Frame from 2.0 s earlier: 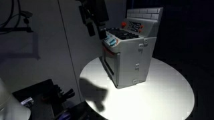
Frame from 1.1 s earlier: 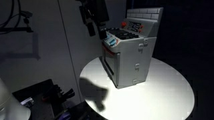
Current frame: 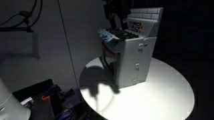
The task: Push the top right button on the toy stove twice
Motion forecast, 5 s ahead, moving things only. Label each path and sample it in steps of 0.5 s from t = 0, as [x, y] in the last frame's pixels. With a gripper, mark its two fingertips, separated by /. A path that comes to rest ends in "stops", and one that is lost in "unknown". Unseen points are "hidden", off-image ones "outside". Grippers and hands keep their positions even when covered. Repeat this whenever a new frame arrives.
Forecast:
black robot gripper: [114, 28]/[125, 29] [124, 27]/[134, 27] [126, 26]/[136, 28] [126, 27]/[137, 29] [129, 28]/[138, 30] [132, 28]/[141, 30] [135, 27]/[145, 29] [137, 26]/[147, 29] [139, 27]/[148, 29] stops

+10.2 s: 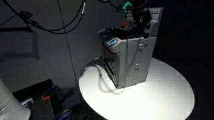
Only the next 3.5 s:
black robot gripper: [140, 26]/[148, 29] [140, 26]/[149, 29] [141, 26]/[149, 29] [140, 26]/[149, 28] [134, 24]/[143, 25] [123, 21]/[132, 22] [111, 16]/[120, 17] [103, 8]/[111, 7]

